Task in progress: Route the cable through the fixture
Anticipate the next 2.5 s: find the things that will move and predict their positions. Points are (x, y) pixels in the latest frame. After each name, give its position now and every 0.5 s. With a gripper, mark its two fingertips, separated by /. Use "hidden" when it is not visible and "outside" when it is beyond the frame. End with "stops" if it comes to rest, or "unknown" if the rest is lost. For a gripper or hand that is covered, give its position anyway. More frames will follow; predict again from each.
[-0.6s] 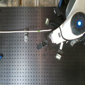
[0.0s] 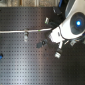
white cable: (48, 29) (47, 25) (47, 24) (47, 25) (47, 26) (47, 26)
robot's right gripper: (61, 33)/(62, 33) (54, 28)/(54, 27) (51, 28)/(52, 28) (52, 28)/(53, 28) (49, 28)/(50, 28) (49, 30)/(50, 29)

